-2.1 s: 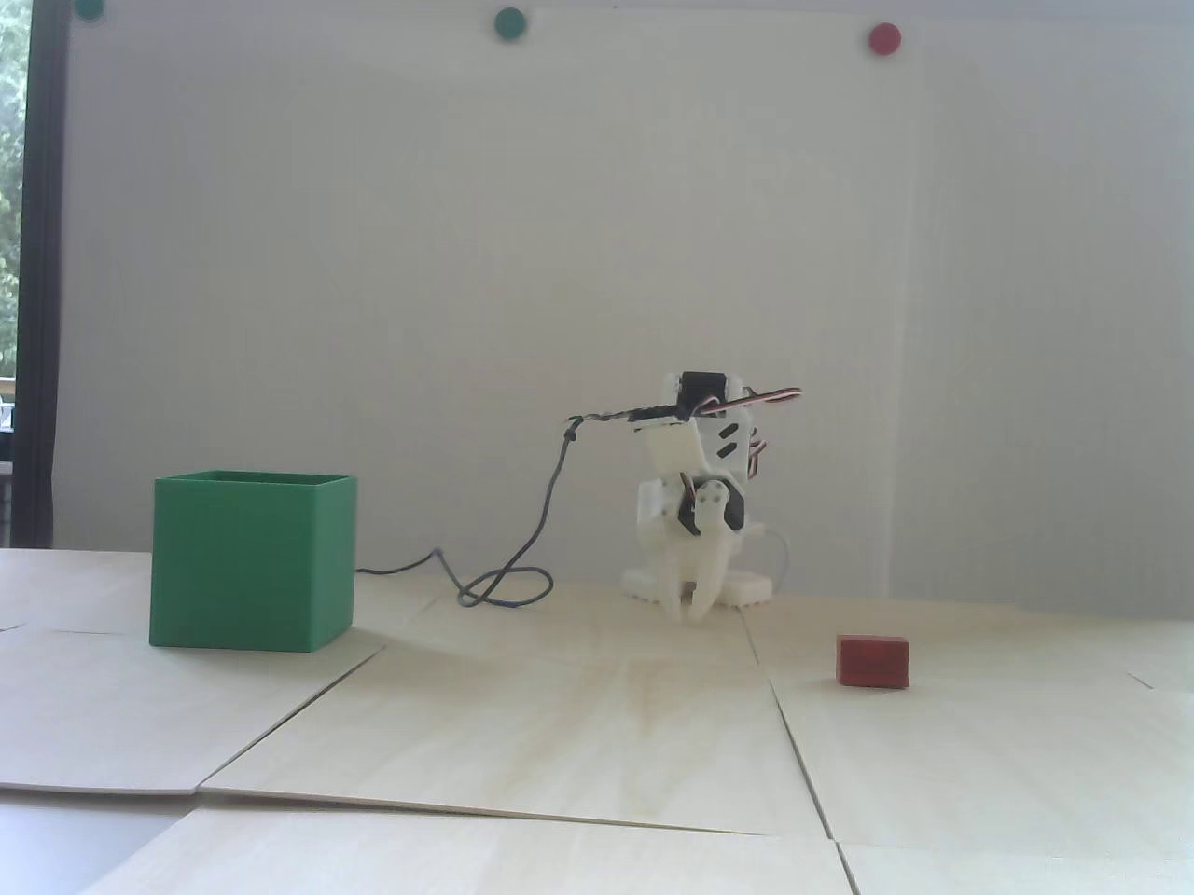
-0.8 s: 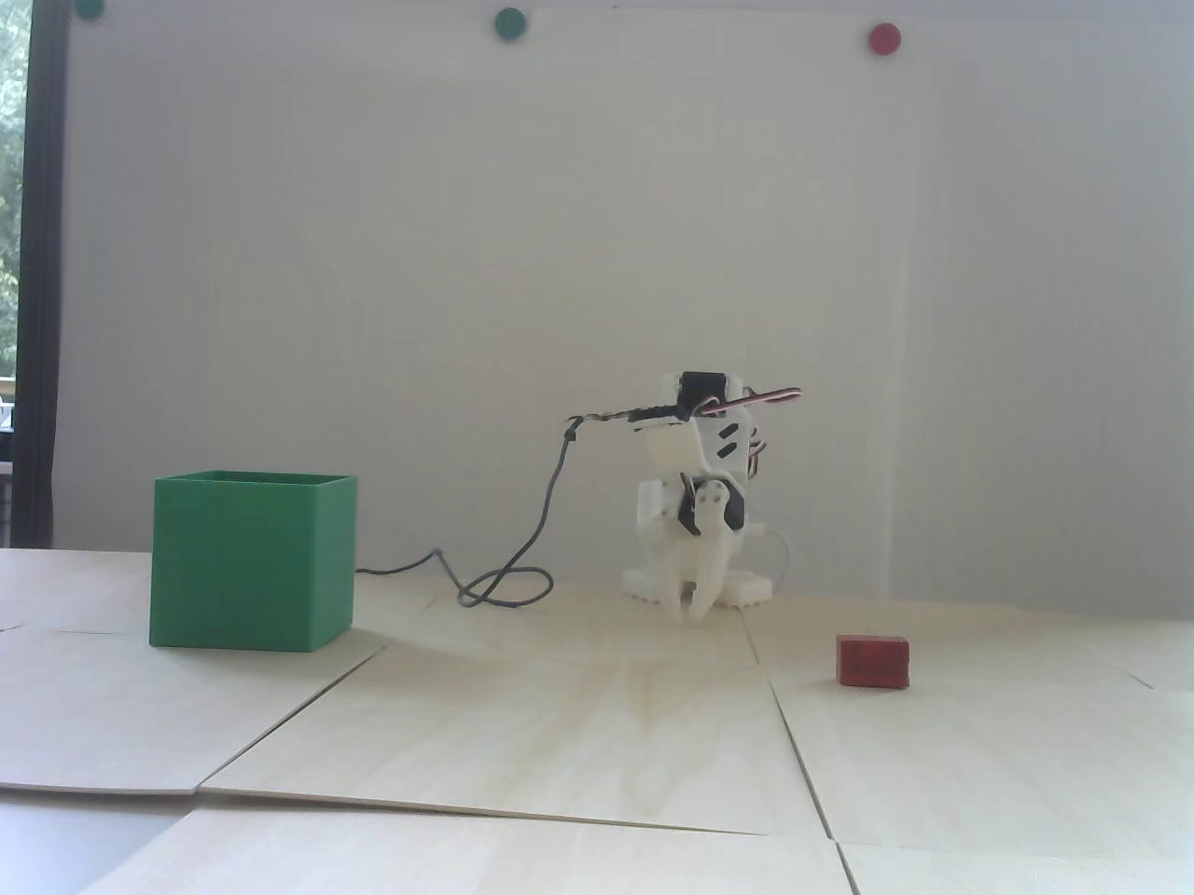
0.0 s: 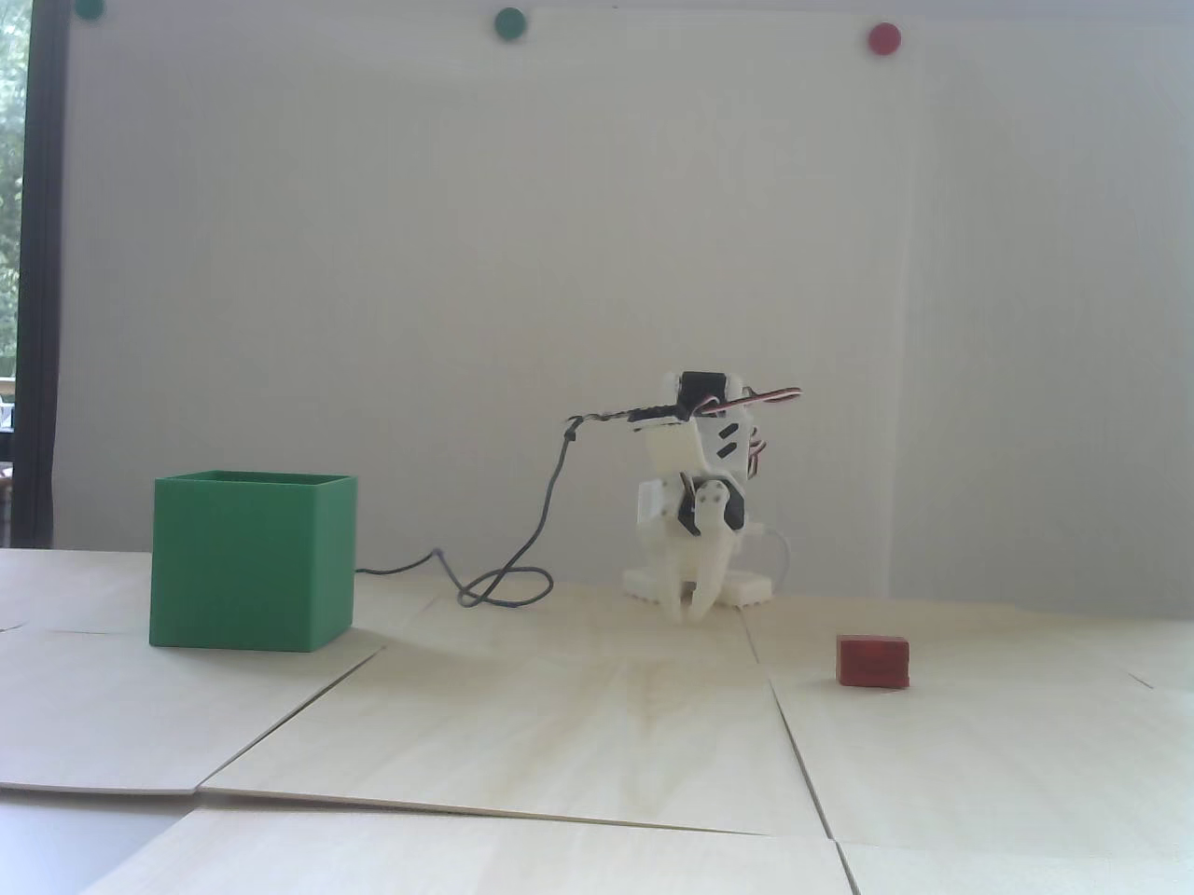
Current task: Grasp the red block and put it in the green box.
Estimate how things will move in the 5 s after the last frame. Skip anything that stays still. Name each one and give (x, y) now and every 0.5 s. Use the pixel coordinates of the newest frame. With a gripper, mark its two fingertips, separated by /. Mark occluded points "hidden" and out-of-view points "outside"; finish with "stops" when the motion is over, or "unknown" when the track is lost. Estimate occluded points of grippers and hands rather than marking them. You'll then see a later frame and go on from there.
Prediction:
gripper: (681, 615)/(681, 615) (698, 610)/(699, 610) (774, 537)/(802, 535) (810, 588)/(842, 587) (829, 595)/(877, 594) (843, 629)/(891, 630) (857, 629)/(905, 630) (848, 666)/(896, 668) (850, 676)/(898, 678) (843, 676)/(891, 678) (831, 676)/(879, 678)

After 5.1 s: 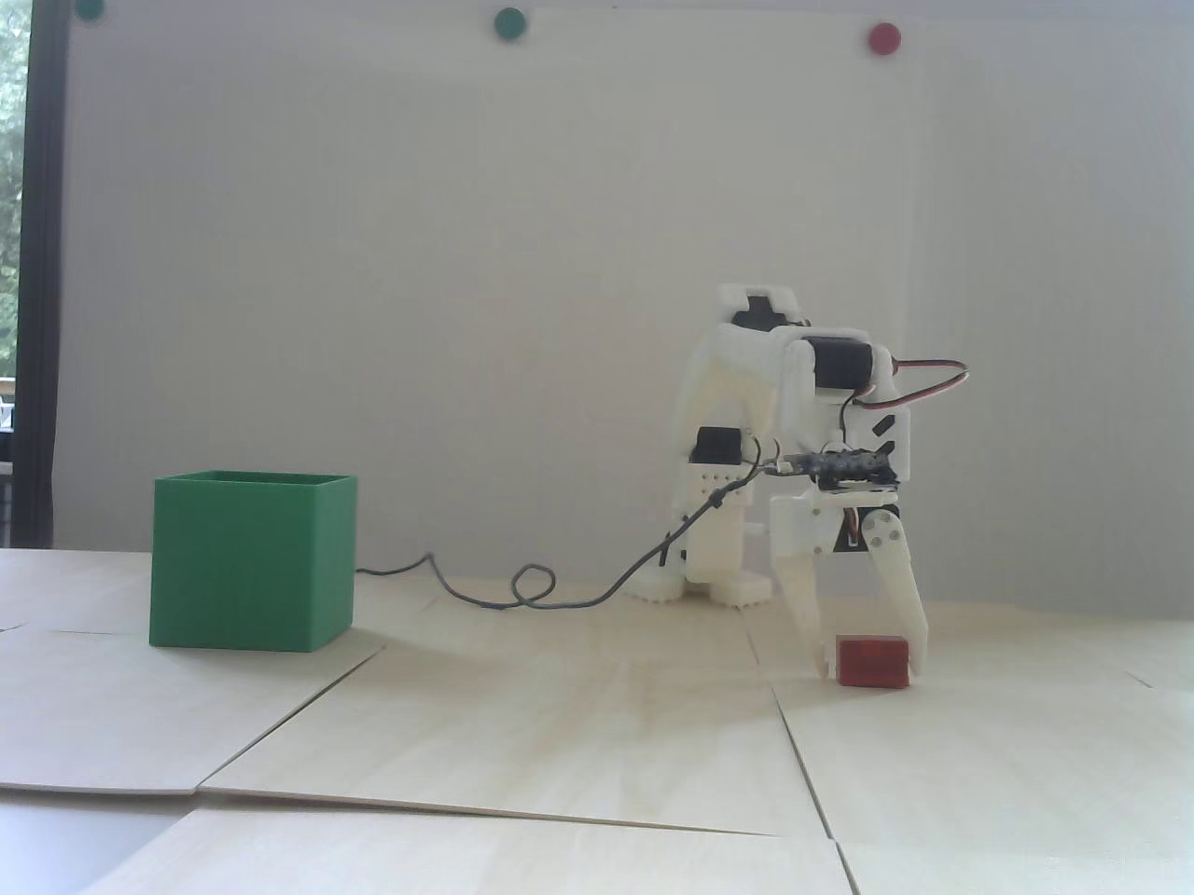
red block: (873, 662) (873, 662) (854, 624) (836, 586) (639, 426) (397, 235) (259, 278) (278, 322) (289, 350) stops
gripper: (831, 676)/(879, 678) (831, 676)/(879, 678) (831, 675)/(863, 676) (820, 626)/(855, 626) (705, 365)/(738, 363) (382, 253)/(398, 246) (263, 287)/(269, 280) (290, 286)/(302, 279) (292, 362)/(301, 357) stops

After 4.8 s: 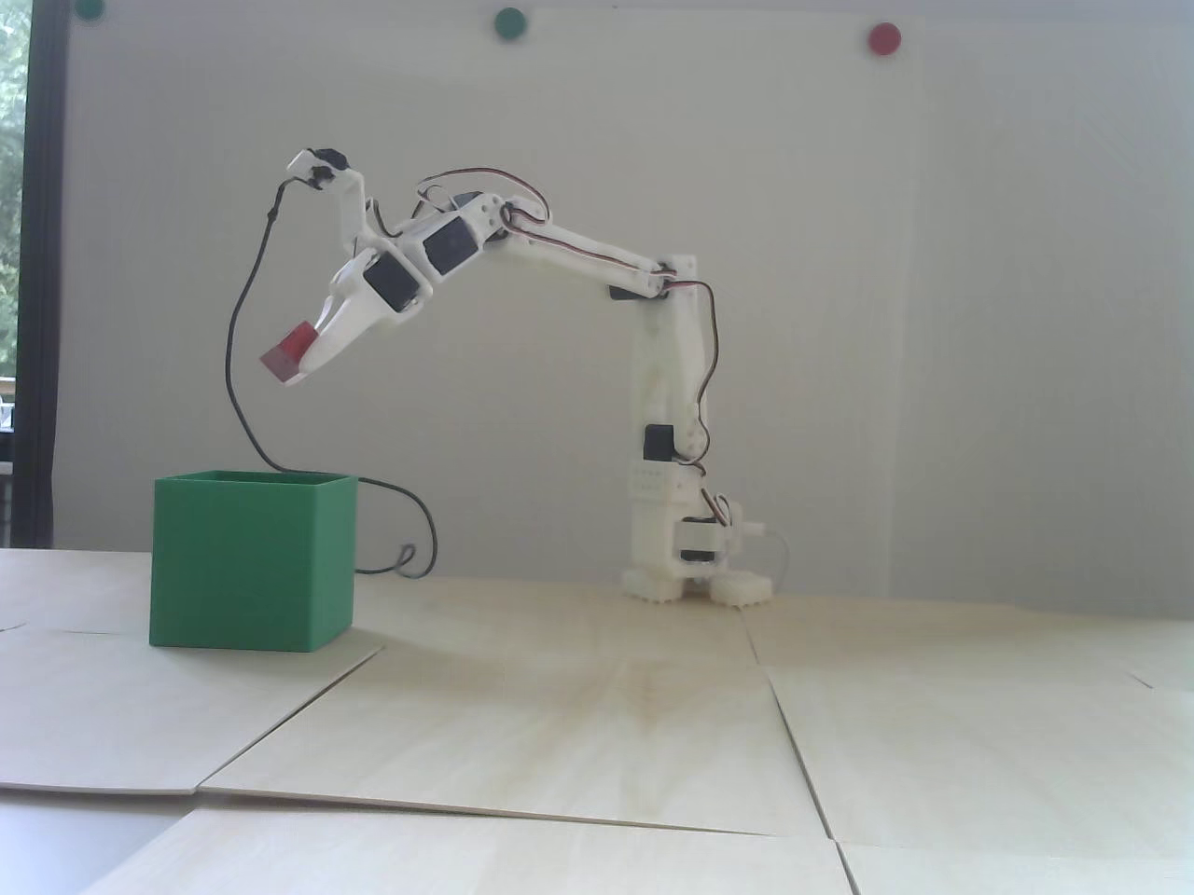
gripper: (293, 362)/(302, 356) (293, 365)/(304, 359) (294, 364)/(307, 357) (413, 383)/(436, 377) (611, 508)/(613, 507) (680, 596)/(680, 596) (681, 609)/(682, 609) stops

